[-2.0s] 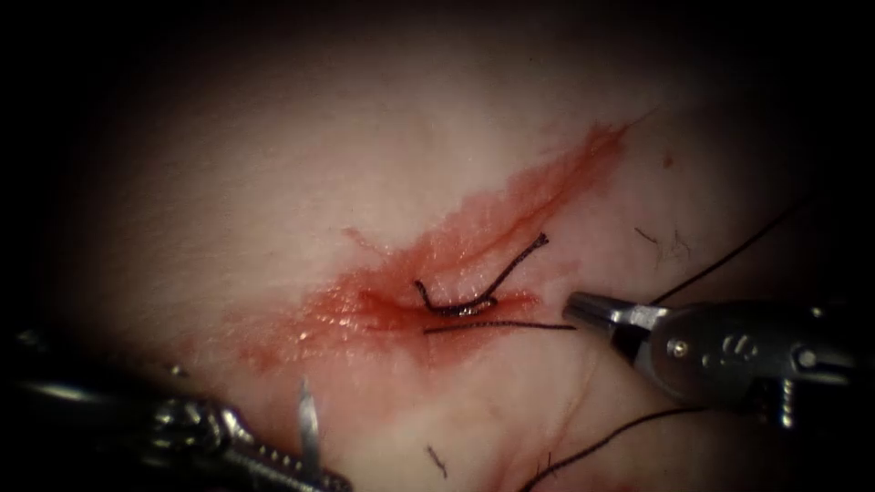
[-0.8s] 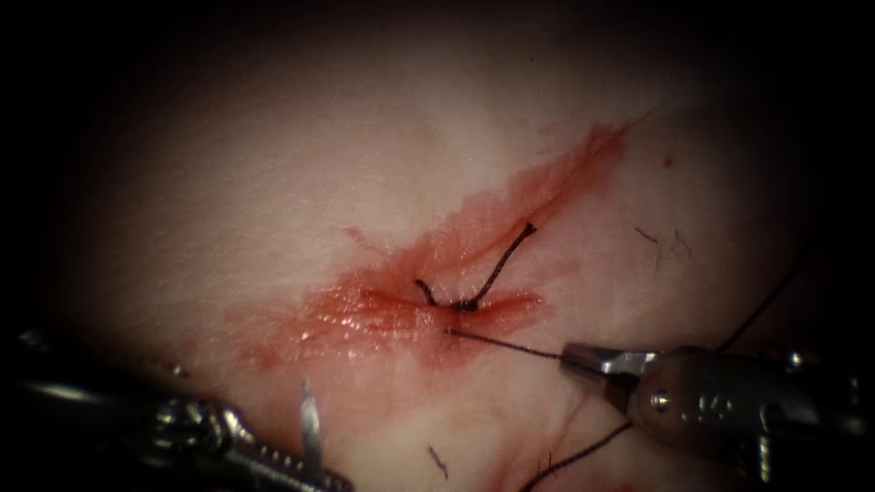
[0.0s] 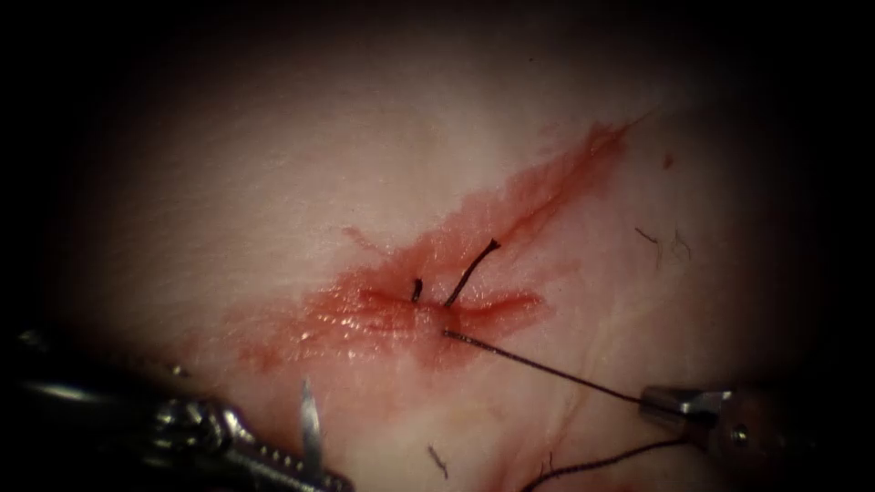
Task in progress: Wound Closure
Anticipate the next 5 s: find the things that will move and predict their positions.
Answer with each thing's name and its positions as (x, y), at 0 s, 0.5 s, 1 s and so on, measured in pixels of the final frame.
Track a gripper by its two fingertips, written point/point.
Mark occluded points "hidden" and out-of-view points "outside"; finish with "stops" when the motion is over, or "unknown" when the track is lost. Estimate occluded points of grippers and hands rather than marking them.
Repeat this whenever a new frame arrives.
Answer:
curved suture needle: (320, 454) (320, 454) (320, 454) (320, 454) (305, 399) (222, 303) (120, 315) (91, 392) (69, 453) (74, 449) (79, 446)
black suture thread: (585, 380) (589, 386) (593, 390) (597, 388) (596, 337) (570, 251) (533, 236) (515, 269) (498, 293) (485, 282) (473, 271)
left gripper: (344, 490)/(351, 484) (344, 490)/(351, 484) (344, 490)/(351, 484) (344, 490)/(351, 484) (309, 406)/(317, 396) (179, 255)/(188, 242) (63, 221)/(70, 210) outside outside outside (429, 105)/(402, 8)
right gripper: (640, 405)/(644, 391) (678, 424)/(682, 411) (696, 434)/(701, 420) (708, 446)/(712, 413) (699, 399)/(716, 298) (690, 277)/(726, 165) (697, 249)/(732, 143) (712, 250)/(745, 151) (725, 250)/(755, 156) (725, 243)/(757, 152) (725, 235)/(759, 148)

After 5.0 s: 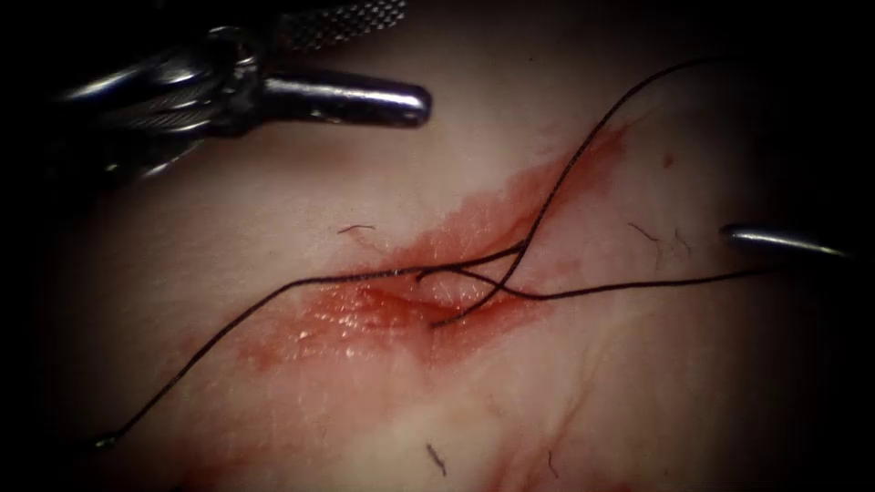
left gripper: (429, 105)/(402, 8) (573, 128)/(513, 67) (716, 150)/(623, 125) (748, 115)/(650, 92) (752, 66)/(656, 37) (759, 78)/(686, 44) (772, 92)/(698, 45) (781, 98)/(719, 53) (775, 83)/(737, 55) (752, 80)/(739, 66) (710, 142)/(704, 134)
right gripper: (725, 235)/(759, 148) (736, 283)/(767, 197) (747, 331)/(775, 246) (740, 349)/(767, 264) (729, 359)/(756, 275) (727, 359)/(755, 276) (731, 364)/(757, 278) (733, 366)/(758, 280) (731, 369)/(755, 284) (726, 375)/(749, 290) (737, 396)/(757, 304)

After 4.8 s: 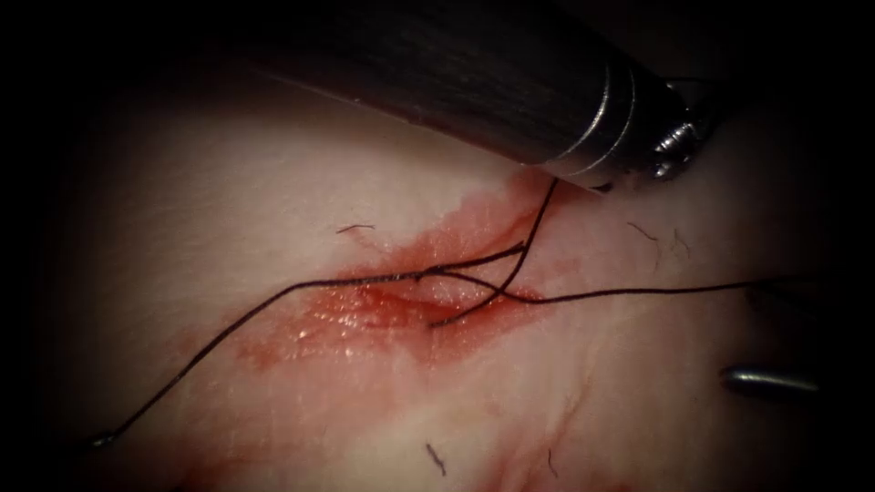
curved suture needle: (79, 446) (79, 446) (79, 446) (79, 446) (79, 446) (79, 446) (79, 446) (79, 446) (79, 446) (79, 446) (79, 478)
black suture thread: (473, 272) (479, 275) (470, 298) (457, 281) (444, 264) (436, 254) (436, 253) (436, 251) (436, 259) (437, 273) (436, 300)
left gripper: (729, 98)/(720, 89) (682, 208)/(680, 201) (381, 348)/(383, 340) (352, 290)/(353, 279) (323, 231)/(323, 217) (307, 194)/(307, 179) (314, 191)/(313, 176) (320, 187)/(319, 172) (322, 189)/(321, 174) (314, 241)/(316, 225) (253, 330)/(259, 313)
right gripper: (725, 379)/(748, 292) (755, 421)/(770, 323) outside outside outside (587, 394)/(605, 325) (522, 370)/(560, 293) (457, 346)/(515, 261) (483, 364)/(505, 330) outside outside

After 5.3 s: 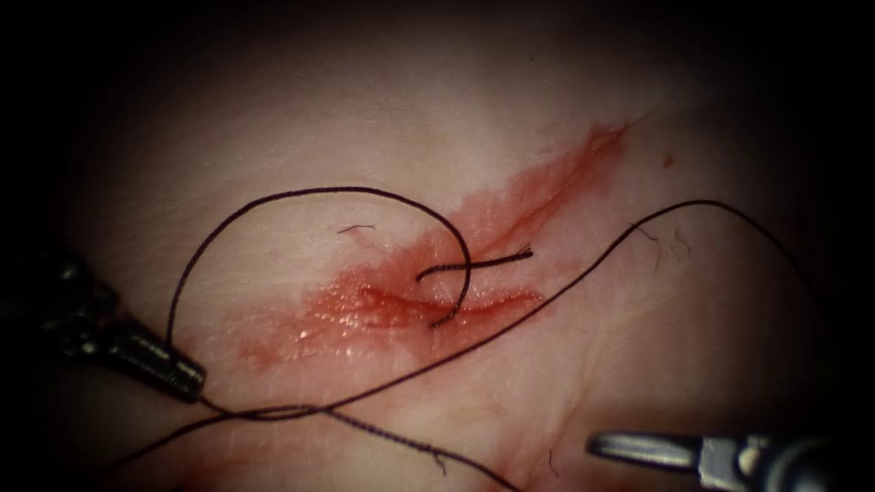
black suture thread: (433, 331) (443, 333) (448, 343) (451, 358) (459, 372) (462, 373) (466, 383) (467, 378) (469, 377) (479, 373) (489, 364)
left gripper: (195, 392)/(204, 376) (223, 459)/(235, 439) (228, 490)/(242, 490) (219, 490)/(234, 490) (241, 490)/(253, 482) (234, 331)/(241, 314) (275, 376)/(280, 359) (266, 448)/(275, 428) (269, 438)/(278, 417) (298, 425)/(305, 406) (351, 461)/(358, 441)
right gripper: (588, 447)/(596, 437) (593, 297)/(612, 220) (509, 239)/(514, 223) (428, 234)/(431, 220) (377, 366)/(373, 351) (396, 490)/(386, 481) (346, 458)/(338, 437) (368, 366)/(365, 348) (382, 408)/(376, 390) (381, 381)/(375, 359) (364, 277)/(365, 255)

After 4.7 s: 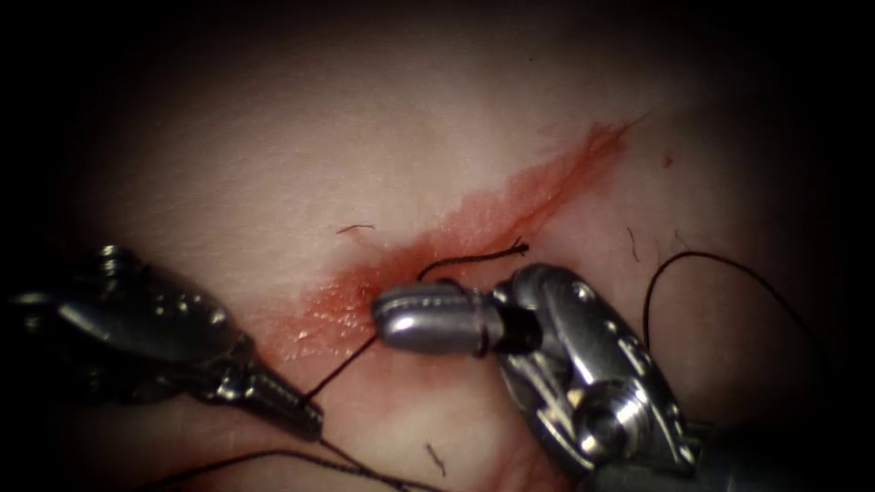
black suture thread: (484, 369) (492, 360) (496, 352) (494, 359) (483, 376) (478, 379) (477, 379) (478, 379) (468, 365) (468, 348) (474, 333)
left gripper: (314, 435)/(321, 415) (365, 475)/(372, 454) (375, 490)/(383, 472) (382, 487)/(391, 473) (345, 457)/(353, 435) (317, 403)/(324, 382) (307, 405)/(315, 386) (329, 390)/(335, 373) (358, 429)/(364, 414) (380, 440)/(386, 425) (409, 433)/(414, 418)
right gripper: (377, 328)/(375, 303) (366, 252)/(370, 232) (386, 226)/(395, 208) (364, 268)/(367, 251) (354, 350)/(352, 335) (357, 405)/(349, 388) (369, 398)/(362, 379) (362, 446)/(353, 427) (360, 394)/(357, 374) (373, 343)/(372, 324) (372, 307)/(377, 290)

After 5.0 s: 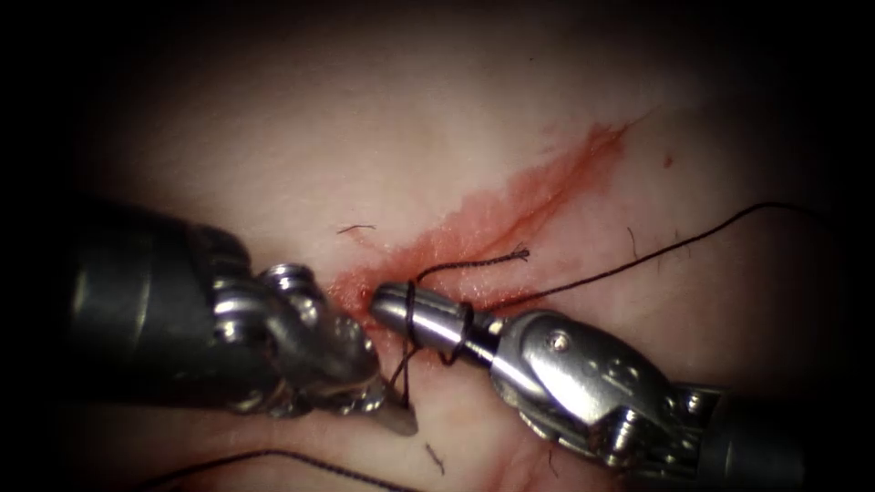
right gripper: (372, 307)/(377, 290) (408, 292)/(417, 277) (422, 286)/(432, 272) (416, 297)/(428, 284) (410, 289)/(423, 276) (421, 281)/(439, 270) (421, 292)/(457, 277) (430, 281)/(463, 268) (439, 264)/(465, 254) (448, 247)/(467, 240) (452, 237)/(468, 231)

